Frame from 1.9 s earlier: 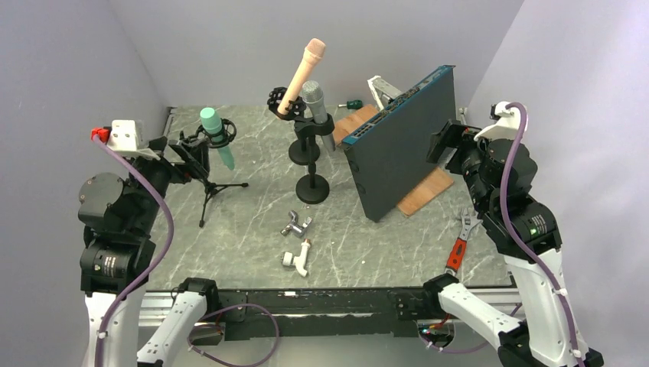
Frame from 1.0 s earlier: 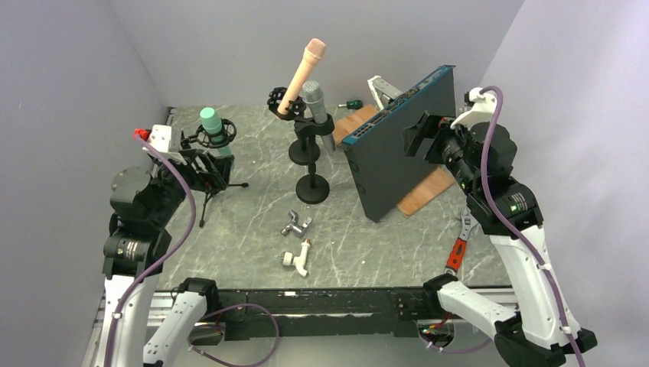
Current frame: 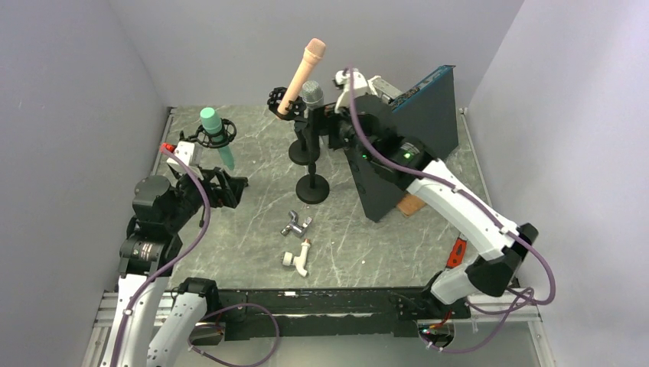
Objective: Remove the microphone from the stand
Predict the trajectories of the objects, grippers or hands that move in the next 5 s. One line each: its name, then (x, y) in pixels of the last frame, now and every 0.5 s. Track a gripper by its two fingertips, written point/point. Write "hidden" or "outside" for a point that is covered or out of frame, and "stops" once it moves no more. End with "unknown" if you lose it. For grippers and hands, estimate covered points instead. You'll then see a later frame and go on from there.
silver microphone: (320, 117) hidden hidden hidden hidden (306, 124) (306, 124) (306, 121) (306, 122) (304, 126) (304, 120)
black round-base stand with clip: (312, 160) (312, 160) (312, 160) (312, 160) (308, 164) (303, 167) stops
robot's left gripper: (216, 171)/(245, 177) (219, 166)/(247, 167) (239, 126)/(263, 131) (269, 125)/(286, 143) (284, 110)/(300, 132) (289, 130)/(302, 151) (291, 134)/(300, 148) (293, 133)/(300, 145) (291, 131)/(299, 143) (290, 129)/(303, 146) (296, 132)/(301, 139)
robot's right gripper: (304, 130)/(337, 120) (299, 118)/(335, 108) (303, 110)/(323, 104) (303, 107)/(316, 102) (300, 115)/(312, 108) (294, 119)/(305, 112) (294, 119)/(305, 111) (297, 116)/(309, 110) (289, 113)/(301, 105) (291, 122)/(303, 115) (294, 116)/(305, 109)

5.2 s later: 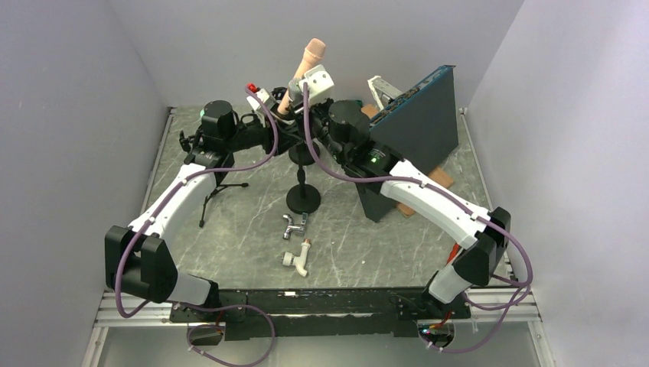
silver microphone: (304, 117) (323, 76) (367, 138) (360, 207) (348, 249) (332, 253) (328, 249) (330, 247) (331, 249) (326, 250) (325, 250)
robot's left gripper: (295, 131)/(301, 139) (294, 128)/(302, 138) (288, 126)/(304, 140) (284, 129)/(302, 144) (243, 105)/(273, 120) (224, 109)/(258, 122) (226, 112)/(260, 125) stops
robot's right gripper: (291, 107)/(303, 100) (299, 59)/(314, 52) (363, 134)/(377, 129) (351, 219)/(362, 215) (342, 228)/(353, 228) (325, 235)/(336, 236) (319, 230)/(330, 231) (323, 229)/(334, 230) (323, 233)/(334, 234) (318, 234)/(337, 235) (313, 225)/(337, 225)

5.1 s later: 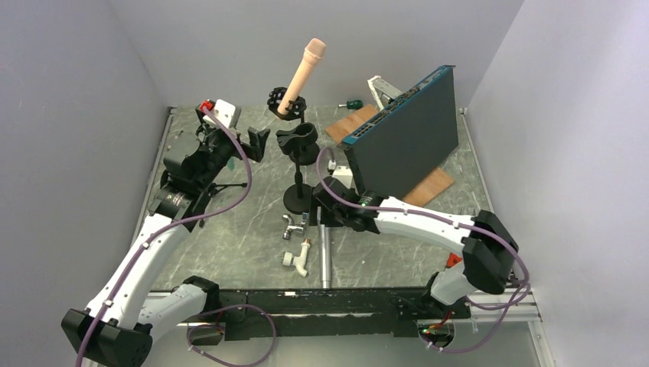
black round-base stand with clip: (299, 168) (299, 168) (299, 168) (299, 168) (299, 170) (299, 174) (297, 175) (298, 179) stops
robot's left gripper: (236, 114)/(268, 129) (253, 118)/(282, 137) (245, 115)/(276, 134) stops
robot's right gripper: (311, 218)/(335, 218) (295, 173)/(321, 176) (289, 134)/(312, 144) (289, 133)/(305, 142) (290, 134)/(302, 143) (288, 145)/(300, 153) (281, 149)/(297, 156) (284, 149)/(297, 152) (284, 165)/(297, 166) (285, 167)/(308, 167) (291, 186)/(316, 183)

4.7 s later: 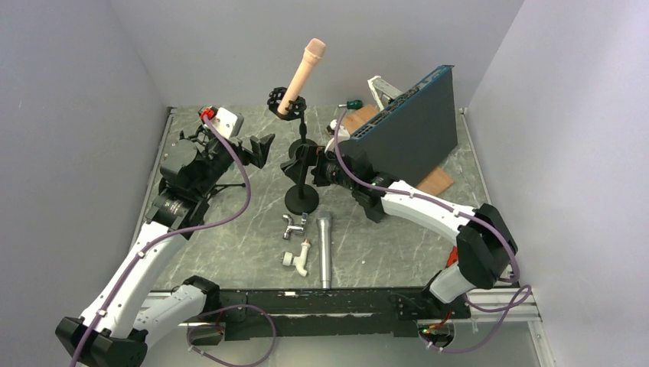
green microphone: (217, 137) (217, 137) (219, 137) (219, 137) (219, 137) (219, 137) (219, 137) (214, 130) (201, 108) (207, 119) (275, 217)
robot's left gripper: (242, 114)/(273, 133) (231, 115)/(265, 131) (169, 109)/(208, 110) (176, 107)/(211, 110) (190, 108)/(219, 112) (207, 113)/(233, 117) (205, 116)/(229, 120) (209, 116)/(225, 119) (194, 82)/(212, 86) (185, 93)/(205, 100) (272, 197)/(276, 200)
robot's right gripper: (287, 173)/(311, 172) (297, 196)/(322, 191) (296, 201)/(321, 194) (300, 204)/(325, 197) (300, 205)/(325, 198) (300, 205)/(325, 199) (302, 203)/(327, 197) (306, 202)/(331, 196) (325, 189)/(352, 181) (336, 196)/(364, 187) (312, 229)/(329, 216)

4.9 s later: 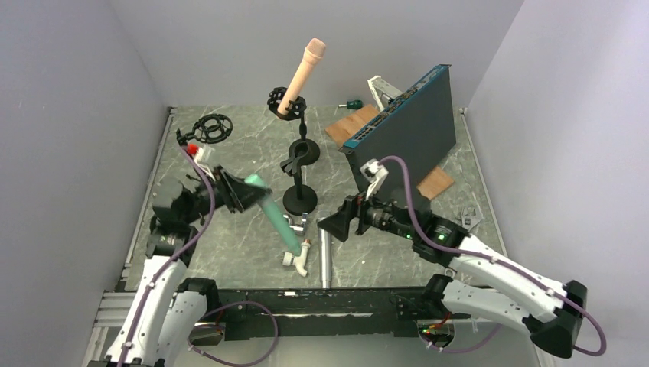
green microphone: (273, 214) (292, 239) (299, 235) (327, 242) (349, 248) (339, 251) stops
robot's left gripper: (265, 186)/(270, 189) (285, 209)/(288, 210) (282, 207)/(290, 208) (235, 192)/(259, 193) (217, 195)/(244, 197) (197, 181)/(229, 183) (183, 157)/(220, 155) (171, 162)/(205, 159) (178, 157)/(199, 151) (190, 147)/(208, 147) (201, 152)/(212, 152)
robot's right gripper: (319, 223)/(338, 209) (291, 247)/(305, 236) (292, 243)/(297, 240) (337, 241)/(345, 242) (342, 251)/(351, 251) (331, 250)/(350, 251) (326, 247)/(349, 246) (319, 252)/(341, 246) (314, 248)/(334, 240) (323, 243)/(340, 232) (322, 248)/(342, 239)

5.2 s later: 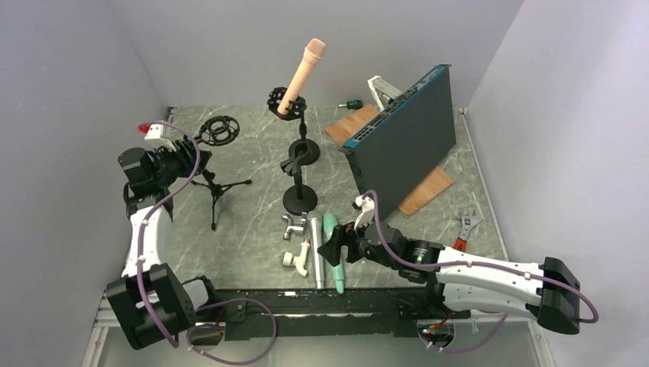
black tripod stand with shock mount: (216, 167) (230, 173) (235, 188) stops
robot's left gripper: (202, 153)/(211, 152) (216, 159)/(224, 159) (219, 177)/(228, 177) (219, 193)/(241, 190) (192, 163)/(223, 165) (205, 142)/(233, 149) (207, 149)/(237, 159) (203, 150)/(234, 159) (200, 150)/(232, 158) stops
robot's right gripper: (318, 249)/(339, 240) (310, 247)/(330, 238) (280, 243)/(299, 237) (258, 241)/(277, 237) (241, 229)/(257, 229) (235, 217)/(251, 216) (231, 204)/(243, 202) (232, 202)/(241, 200) (233, 201)/(242, 199) (234, 200)/(236, 200) (234, 201)/(236, 200)

